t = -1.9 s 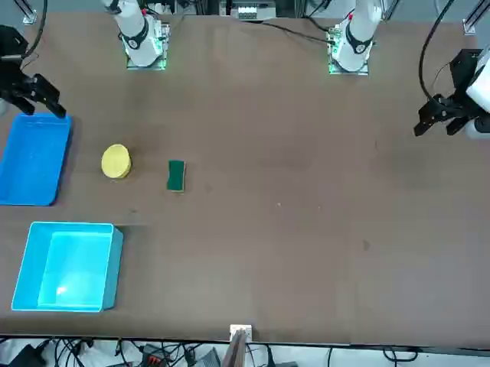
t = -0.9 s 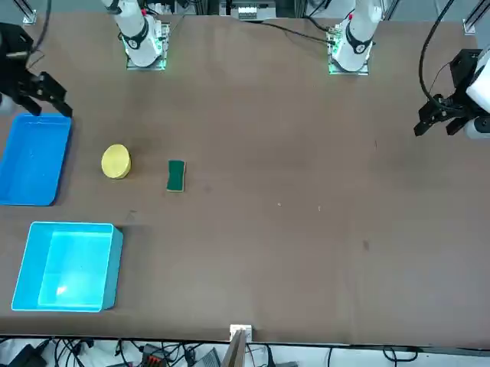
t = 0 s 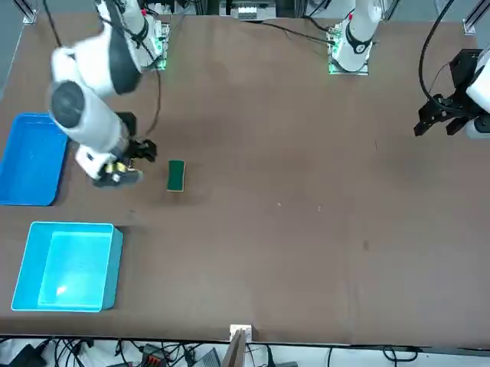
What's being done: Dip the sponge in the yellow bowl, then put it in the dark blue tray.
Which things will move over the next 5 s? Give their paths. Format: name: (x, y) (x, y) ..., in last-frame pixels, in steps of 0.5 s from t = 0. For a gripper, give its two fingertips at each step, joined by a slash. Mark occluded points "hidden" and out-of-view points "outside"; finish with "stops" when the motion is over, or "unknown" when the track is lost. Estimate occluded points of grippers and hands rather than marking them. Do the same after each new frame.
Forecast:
green and yellow sponge: (176, 176) (176, 176) (176, 176) (176, 176) (176, 176) (176, 176) (176, 176) (175, 175) (160, 173) (126, 158) (112, 151)
left gripper: (153, 159)/(129, 162) (181, 167)/(159, 169) (186, 174)/(165, 174) (188, 173)/(167, 174) (188, 173)/(168, 174) (189, 173)/(168, 174) (188, 172)/(169, 174) (185, 170)/(170, 173) (171, 168)/(157, 171) (139, 155)/(126, 160) (124, 151)/(114, 156)

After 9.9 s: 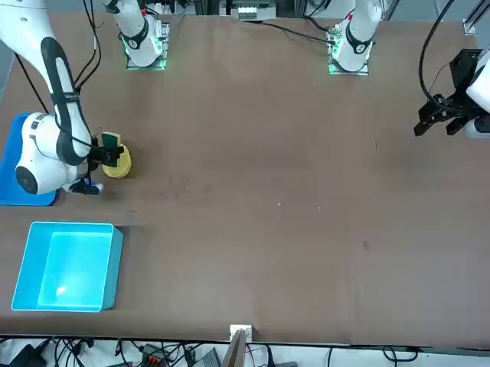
green and yellow sponge: (110, 150) (109, 150) (87, 145) (53, 142) (18, 138) (20, 154) (28, 158) (30, 158) stops
left gripper: (124, 150)/(115, 156) (123, 150)/(114, 156) (101, 145)/(92, 151) (68, 142)/(60, 148) (34, 138)/(28, 144) (35, 152)/(29, 158) (41, 158)/(34, 163) (29, 156)/(20, 165) (16, 155)/(5, 167) (9, 159)/(0, 170) (25, 157)/(1, 163)

